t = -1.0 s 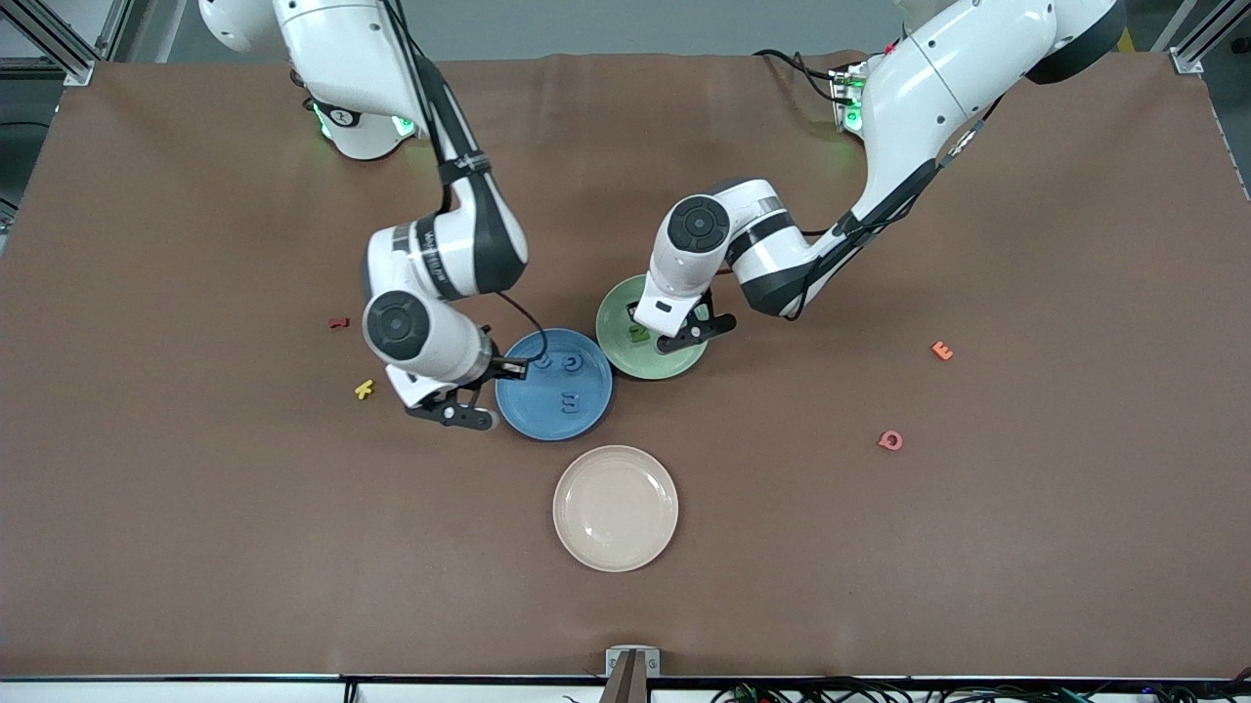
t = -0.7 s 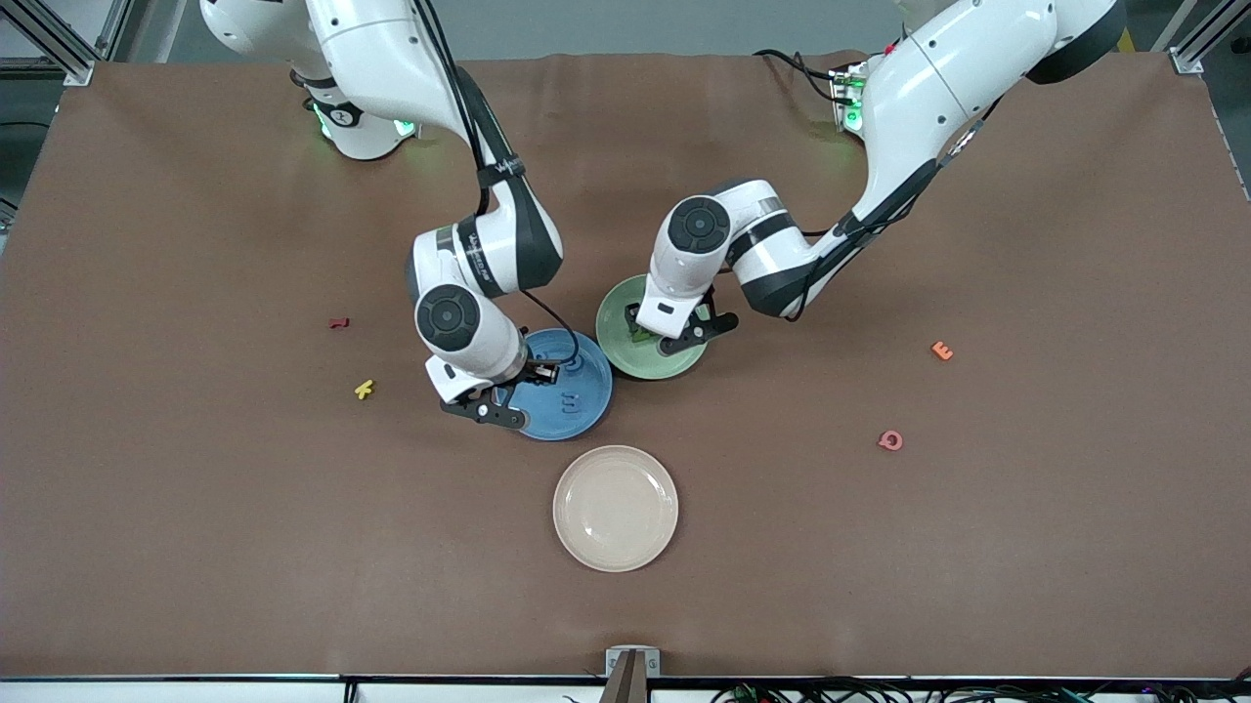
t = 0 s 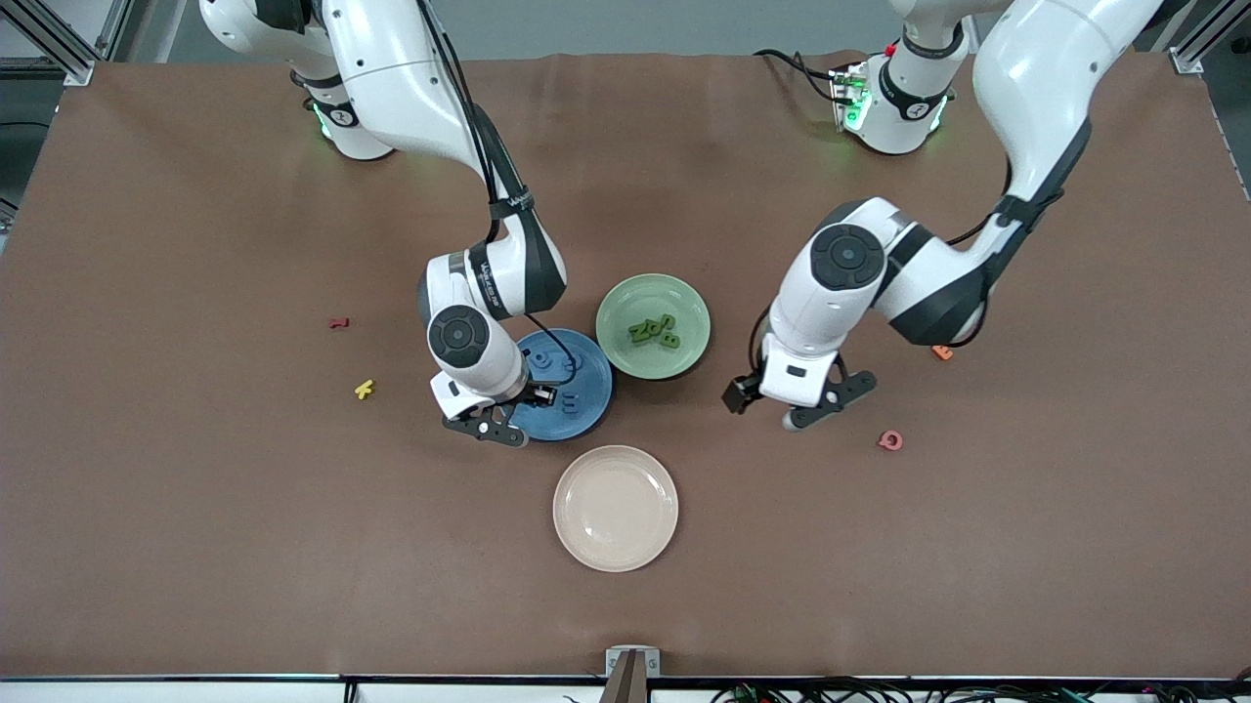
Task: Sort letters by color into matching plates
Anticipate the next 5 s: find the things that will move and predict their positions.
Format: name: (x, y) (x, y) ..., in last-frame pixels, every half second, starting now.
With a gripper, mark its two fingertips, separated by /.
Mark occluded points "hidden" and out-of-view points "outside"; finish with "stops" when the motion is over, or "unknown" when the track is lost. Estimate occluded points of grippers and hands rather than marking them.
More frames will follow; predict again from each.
robot's left gripper: (739, 408)/(787, 382) (840, 438)/(892, 406) (952, 435)/(1015, 405) (984, 373)/(1061, 347) (1067, 306)/(1153, 292) (1074, 270)/(1158, 259) (1079, 259)/(1164, 247) (1067, 264)/(1151, 253) (1064, 263)/(1148, 252) (1045, 258)/(1128, 251) (1042, 256)/(1125, 250)
robot's right gripper: (520, 397)/(534, 401) (524, 402)/(538, 406) (513, 393)/(558, 404) (408, 301)/(469, 313) (268, 253)/(337, 255) (177, 271)/(249, 271) (178, 272)/(251, 270) (171, 273)/(245, 270) (151, 273)/(227, 271) (103, 271)/(183, 271) (60, 268)/(139, 272)

